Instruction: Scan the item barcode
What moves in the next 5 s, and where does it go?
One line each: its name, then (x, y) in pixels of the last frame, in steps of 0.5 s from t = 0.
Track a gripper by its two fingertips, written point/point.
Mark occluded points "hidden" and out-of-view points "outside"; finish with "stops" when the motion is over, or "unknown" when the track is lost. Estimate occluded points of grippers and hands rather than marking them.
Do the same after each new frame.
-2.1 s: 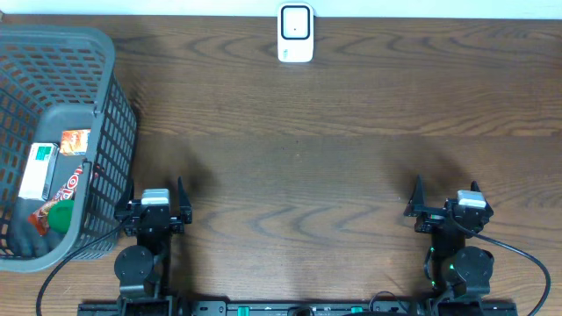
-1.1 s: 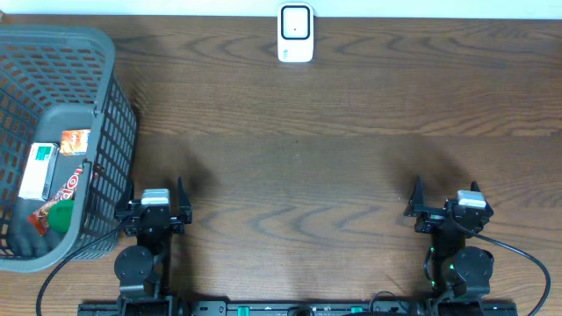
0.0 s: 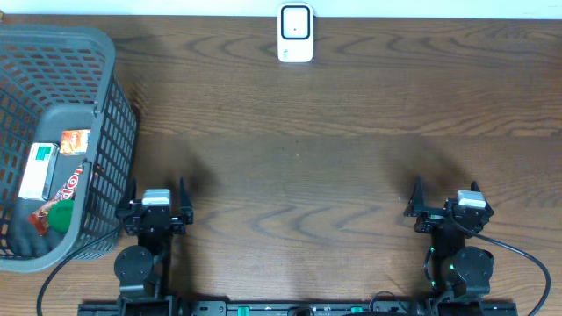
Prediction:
robot's left gripper: (138, 181)/(180, 180) (168, 170)/(208, 182) (173, 124)/(214, 141) (146, 104)/(193, 113) (20, 113)/(70, 83) outside/(20, 146) (32, 231)/(53, 190) (42, 239)/(62, 199) (45, 235)/(63, 197) (63, 244)/(80, 208) (55, 240)/(73, 202)

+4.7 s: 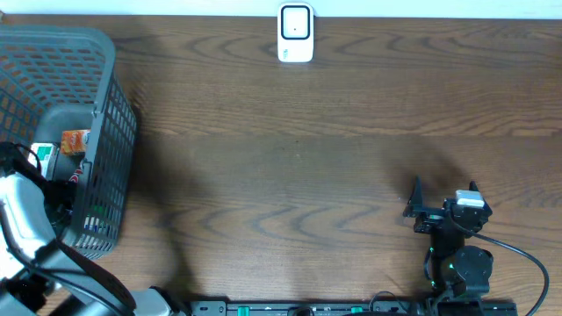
white jar with green lid: (67, 216) hidden hidden hidden hidden hidden hidden hidden (75, 184) (61, 147) (114, 123)
red candy bar: (59, 198) (61, 198) (64, 198) (66, 197) (67, 197) hidden hidden hidden (77, 201) stops
white and green box: (39, 171) (40, 172) (42, 172) (43, 173) (43, 173) (44, 174) (44, 174) (46, 175) (49, 176) (50, 176) hidden
robot's left gripper: (62, 242)/(79, 205) (58, 244)/(77, 205) (73, 238)/(98, 203) (75, 236)/(106, 208) (75, 232)/(110, 212) (86, 240)/(120, 224) (97, 228)/(119, 216) (109, 214)/(129, 201) (74, 175)/(97, 162) (40, 137)/(72, 126) (90, 110)/(125, 107)

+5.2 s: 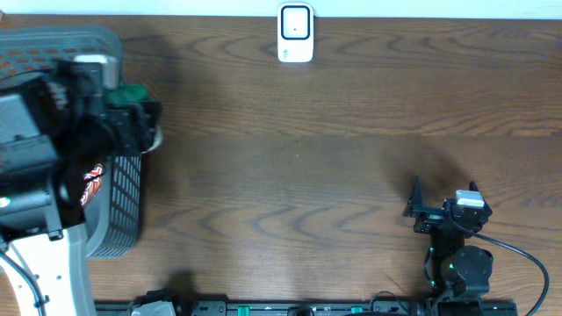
white jar with green lid: (135, 118) (244, 111) hidden hidden hidden hidden hidden (338, 157) stops
robot's left gripper: (129, 106)/(163, 107) (236, 98)/(265, 111) (316, 114)/(339, 131) (336, 112)/(359, 124) (326, 120)/(349, 129) (323, 138)/(351, 147) (317, 152)/(351, 167) (265, 123)/(311, 134) (57, 115)/(113, 90) (37, 130)/(84, 97) (51, 166)/(74, 126)

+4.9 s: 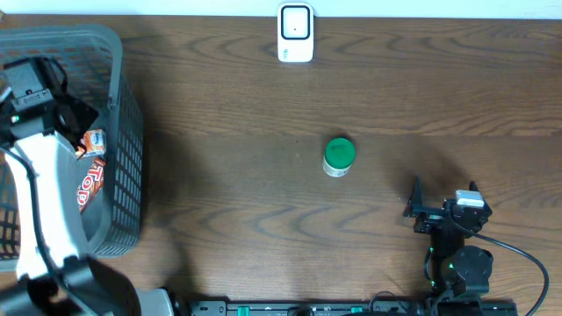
small orange packet: (87, 144) (87, 144) (87, 144) hidden hidden hidden hidden (102, 133) (173, 144) (248, 162) (272, 171)
robot's left gripper: (45, 160)/(73, 120) (72, 170)/(86, 132) (72, 163)/(83, 125) (80, 168)/(89, 132) (82, 160)/(87, 138) (74, 164)/(78, 147) (46, 151)/(52, 132) (44, 142)/(51, 118) (168, 136)/(186, 119) (237, 159)/(259, 149) (268, 181)/(280, 164)

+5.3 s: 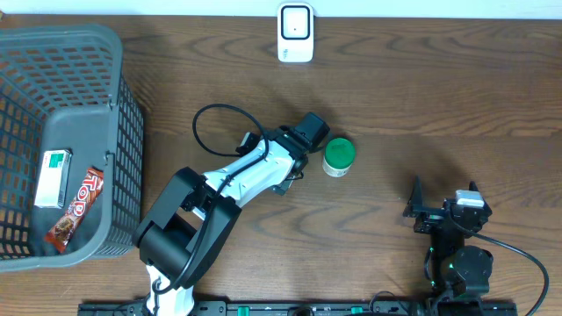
robot's left gripper: (272, 181)/(285, 152) (250, 151)/(276, 119) (73, 121)/(119, 80) outside outside/(50, 86) outside/(55, 124) (27, 163)/(78, 150) (35, 171)/(84, 158) (67, 189)/(111, 183) (59, 180)/(103, 177) (59, 192)/(101, 193)

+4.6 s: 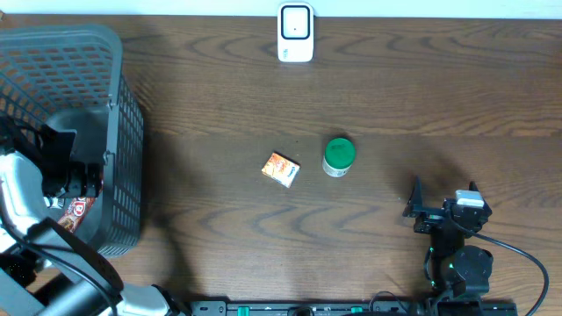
red candy bar: (76, 209) (76, 209) (76, 209) (77, 209) (80, 208) (83, 208) (86, 205) (56, 178) (111, 166) (180, 179) (230, 209)
robot's left gripper: (55, 186)/(100, 184) (59, 193)/(102, 194) (57, 185)/(101, 189) (59, 179)/(103, 183) (77, 181)/(117, 184) (91, 185)/(112, 186) (93, 182)/(105, 182) (51, 148)/(68, 148) (77, 129)/(100, 133) (163, 157)/(182, 173) (211, 177)/(221, 190)

